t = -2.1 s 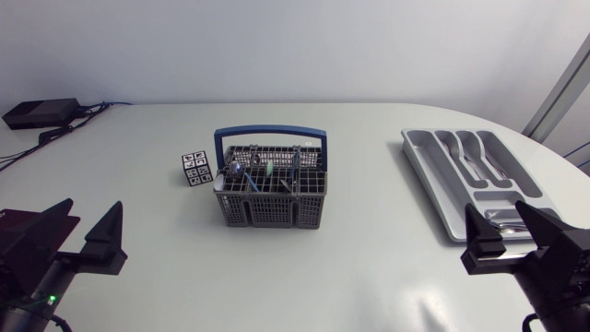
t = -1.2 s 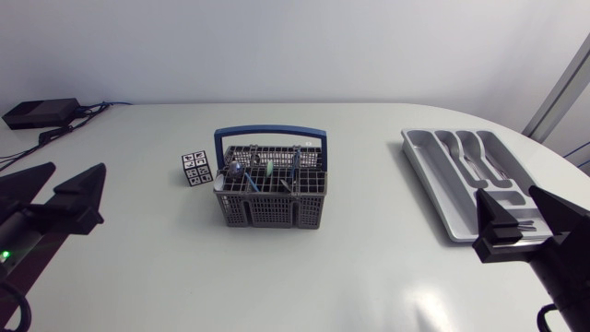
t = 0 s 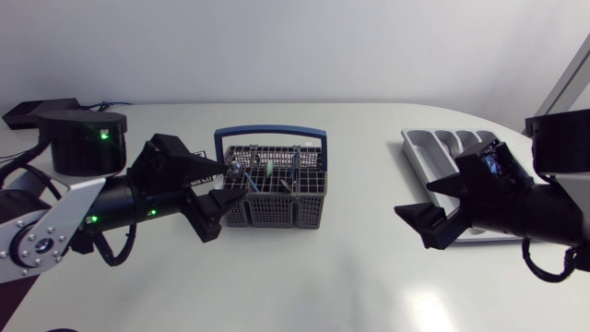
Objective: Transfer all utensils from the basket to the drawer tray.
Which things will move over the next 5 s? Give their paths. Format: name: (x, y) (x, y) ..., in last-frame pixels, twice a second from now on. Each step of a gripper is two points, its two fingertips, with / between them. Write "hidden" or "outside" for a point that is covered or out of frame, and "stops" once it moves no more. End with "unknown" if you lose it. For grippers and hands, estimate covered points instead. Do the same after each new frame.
blue straw: (258, 194) (258, 194) (260, 193) (260, 192) (257, 189) (253, 178) (249, 167) (266, 169) (296, 177) (325, 186) (328, 187)
robot's left gripper: (230, 167)/(250, 192) (251, 174)/(260, 186) (255, 179)/(256, 181) (253, 176)/(259, 184) (256, 177)/(265, 189) (260, 180)/(262, 182) (256, 166)/(256, 166) (238, 93)/(238, 94) (278, 102)/(278, 103) (329, 153)/(330, 153) (334, 160)/(334, 160)
robot's right gripper: (392, 213)/(426, 189) (382, 208)/(416, 185) (379, 209)/(411, 186) (378, 207)/(411, 185) (377, 208)/(410, 185) (377, 207)/(409, 185) (374, 212)/(406, 188) (377, 222)/(409, 195) (362, 209)/(393, 178) (322, 205)/(347, 179) (319, 200)/(331, 187)

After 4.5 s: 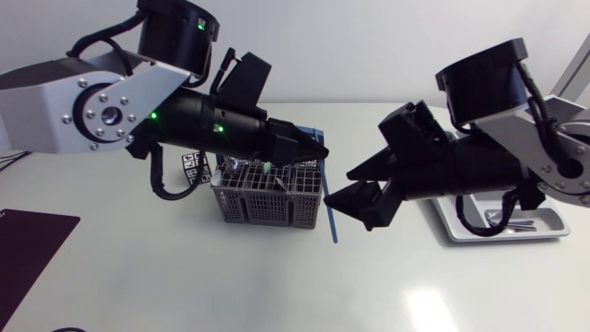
blue straw: (325, 186) (328, 187) (334, 188) (352, 190) (421, 171) (462, 170) (454, 191) (450, 194) (447, 197) stops
blue straw: (289, 177) (289, 177) (289, 177) (289, 177) (289, 177) (289, 177) (289, 177) (289, 176) (289, 176) (284, 156) (272, 108)
robot's left gripper: (329, 153)/(330, 153) (334, 160)/(334, 160) (332, 157)/(332, 157) (306, 78)/(324, 79) (270, 102)/(289, 114) (279, 139)/(295, 160) (285, 151)/(301, 173) (294, 150)/(305, 165) (300, 155)/(301, 157) (298, 133)/(299, 133) (290, 91)/(291, 91)
robot's right gripper: (322, 205)/(347, 179) (319, 200)/(331, 187) (321, 197)/(324, 194) (333, 203)/(334, 202) (420, 169)/(421, 169) (457, 176)/(458, 176) (448, 189)/(459, 189) (431, 188)/(461, 187) (420, 180)/(452, 175) (408, 177)/(440, 168) (404, 175)/(436, 163)

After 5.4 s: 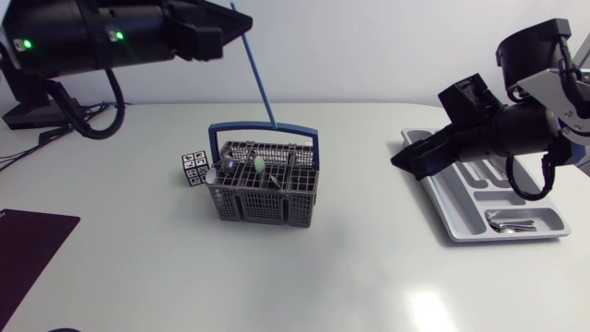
blue straw: (254, 65) (277, 118) (307, 166) (309, 170) (309, 174) (306, 180) (377, 164) (446, 165) (449, 184) (448, 193) (445, 200)
robot's left gripper: (253, 20)/(253, 20) (274, 72)/(274, 72) (307, 121)/(308, 121) (310, 124)/(310, 124) (309, 130)/(309, 130) (307, 120)/(313, 118) (249, 53)/(262, 44) (232, 108)/(248, 121) (229, 138)/(242, 158) (239, 161)/(253, 180) (224, 158)/(239, 173)
robot's right gripper: (389, 165)/(422, 148) (346, 188)/(372, 162) (320, 196)/(340, 176) (309, 206)/(322, 194) (309, 207)/(312, 204) (309, 210)/(309, 209) (369, 197)/(369, 197) (446, 187)/(447, 187) (453, 200)/(457, 199) (432, 186)/(459, 179) (394, 183)/(425, 168)

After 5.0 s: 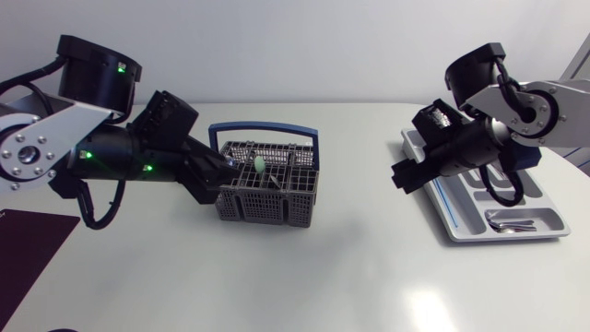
white plastic spoon: hidden (218, 187) (218, 187) (218, 187) (218, 187) (219, 184) (219, 181) (216, 174) (207, 162) (220, 167) (258, 187)
robot's left gripper: (224, 158)/(239, 173) (199, 153)/(215, 169) (201, 170)/(217, 186) (203, 164)/(216, 178) (208, 167)/(213, 172) (212, 170)/(213, 171) (209, 154)/(209, 155) (208, 149)/(209, 150) (199, 132)/(200, 133) (216, 142)/(217, 143) (261, 175)/(261, 176)
robot's right gripper: (394, 183)/(425, 168) (372, 191)/(404, 173) (371, 192)/(403, 173) (370, 192)/(402, 173) (370, 192)/(402, 173) (371, 193)/(402, 174) (374, 191)/(407, 172) (378, 192)/(411, 171) (378, 194)/(412, 173) (359, 183)/(394, 158) (318, 211)/(348, 174)

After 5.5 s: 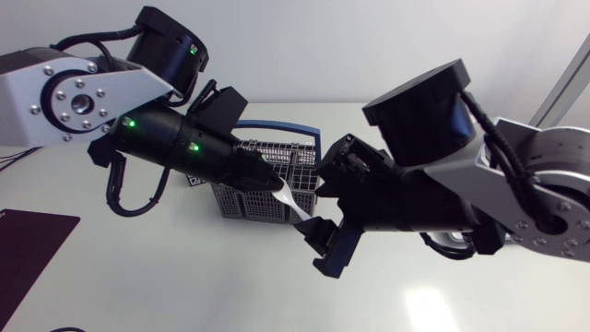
white plastic spoon: (296, 207) (299, 209) (302, 211) (333, 216) (372, 223) (443, 232) (504, 229) (520, 223) (515, 227) stops
robot's left gripper: (282, 186)/(282, 186) (285, 189)/(285, 189) (286, 192)/(287, 192) (284, 187)/(290, 188) (254, 131)/(269, 130) (242, 131)/(258, 131) (240, 138)/(256, 139) (245, 142)/(261, 144) (244, 146)/(261, 148) (253, 162)/(270, 167) (252, 159)/(268, 166)
robot's right gripper: (294, 231)/(318, 195) (293, 224)/(304, 207) (297, 215)/(299, 212) (297, 220)/(299, 217) (343, 225)/(344, 222) (431, 229)/(431, 227) (502, 231)/(502, 229) (518, 224)/(518, 222) (518, 228)/(518, 214) (484, 215)/(487, 194) (417, 208)/(423, 186)

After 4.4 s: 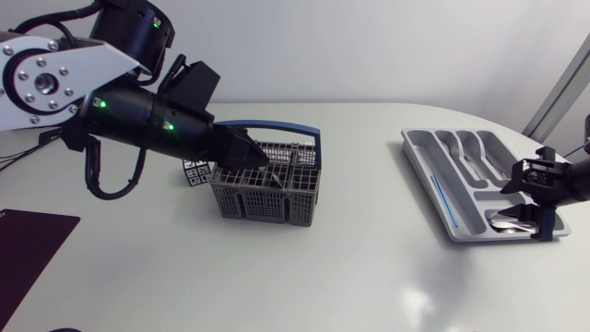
green plastic spoon: (264, 177) hidden hidden hidden hidden (262, 173) (259, 148) (259, 152) (277, 187) (297, 218) (309, 231)
robot's left gripper: (253, 158)/(270, 162) (252, 159)/(269, 165) (253, 157)/(268, 164) (260, 158)/(270, 163) (267, 160)/(268, 161) (266, 156)/(266, 156) (260, 132)/(260, 132) (249, 117)/(249, 117) (267, 164)/(267, 164) (304, 206)/(304, 206) (307, 205)/(307, 205)
robot's right gripper: (496, 217)/(499, 196) (432, 207)/(437, 184) (371, 217)/(378, 194) (358, 224)/(367, 201) (356, 231)/(364, 208) (356, 234)/(364, 210) (358, 233)/(367, 208) (360, 223)/(374, 191) (330, 235)/(344, 194) (304, 252)/(313, 206) (298, 249)/(300, 229)

